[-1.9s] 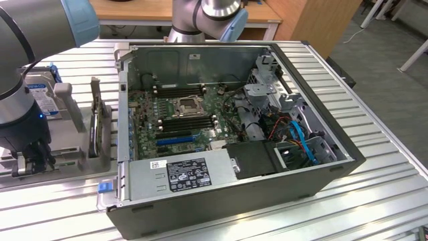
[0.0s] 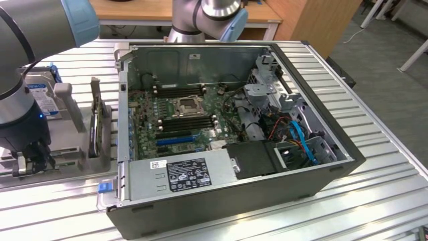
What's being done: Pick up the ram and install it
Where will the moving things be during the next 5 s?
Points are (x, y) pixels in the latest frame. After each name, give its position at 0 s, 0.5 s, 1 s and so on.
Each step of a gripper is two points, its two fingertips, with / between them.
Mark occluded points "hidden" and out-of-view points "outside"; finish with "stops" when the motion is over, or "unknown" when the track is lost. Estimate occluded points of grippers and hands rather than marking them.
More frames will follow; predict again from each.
green RAM stick: (37, 169) (37, 168) (37, 168) (37, 168) (36, 166) (34, 165) (33, 164) (32, 162) (30, 160) (29, 158) (28, 155)
black robot gripper: (38, 168)/(39, 166) (38, 168)/(38, 166) (37, 167)/(38, 165) (37, 167)/(38, 165) (36, 166)/(37, 164) (34, 164)/(35, 162) (33, 162)/(34, 160) (31, 160)/(32, 158) (29, 158)/(29, 156) (26, 155)/(27, 153) (23, 153)/(24, 151)

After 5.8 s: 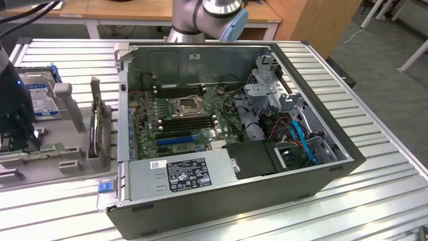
green RAM stick: (25, 151) (24, 148) (23, 145) (22, 142) (21, 139) (20, 136) (18, 133) (18, 130) (17, 127) (16, 124) (15, 120)
black robot gripper: (19, 147)/(19, 145) (15, 144)/(16, 142) (12, 141)/(13, 139) (10, 137)/(10, 135) (7, 134)/(8, 132) (5, 131)/(6, 129) (5, 128)/(6, 126) (8, 128)/(8, 126) (9, 126)/(10, 124) (8, 123)/(8, 120) (5, 119)/(6, 117)

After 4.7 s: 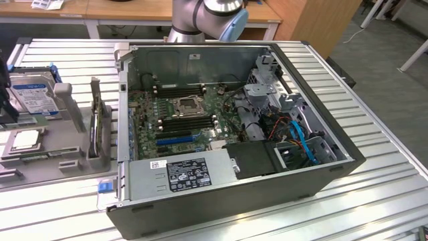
green RAM stick: (15, 123) (14, 119) (14, 116) (13, 112) (12, 108) (11, 104) (10, 100) stops
black robot gripper: (7, 121)/(7, 119) (4, 118)/(5, 116) (2, 114)/(3, 112) (1, 111)/(1, 109) outside outside outside outside outside outside outside

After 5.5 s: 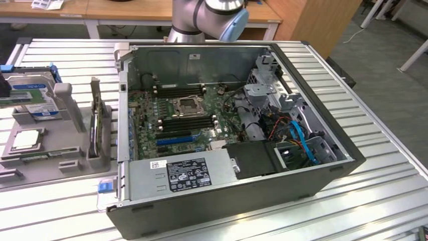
green RAM stick: (13, 98) (15, 98) (18, 97) (20, 97) (23, 97) (27, 97) (30, 96) (35, 96) (40, 96) (46, 96) (52, 96)
black robot gripper: (1, 95)/(1, 92) (5, 95)/(6, 92) (11, 95)/(12, 92) (18, 94)/(19, 92) (25, 94)/(26, 91) (32, 93)/(33, 91) (39, 93)/(40, 90) (47, 92)/(48, 90) (55, 92)/(55, 89) (62, 91)/(62, 89) (68, 91)/(69, 88)

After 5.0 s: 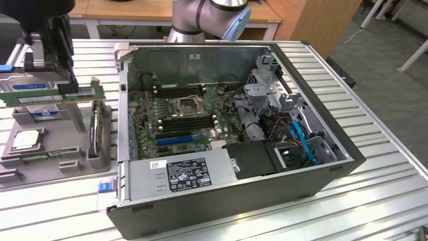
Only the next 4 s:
green RAM stick: (52, 96) (59, 95) (66, 95) (73, 95) (81, 94) (90, 94) (96, 94) (103, 93) (109, 93)
black robot gripper: (68, 91)/(69, 88) (75, 91)/(76, 88) (82, 90)/(83, 88) (89, 90)/(90, 87) (96, 89)/(97, 87) (104, 89)/(105, 86) (111, 89)/(111, 86) (117, 89)/(117, 86) (123, 88)/(124, 86)

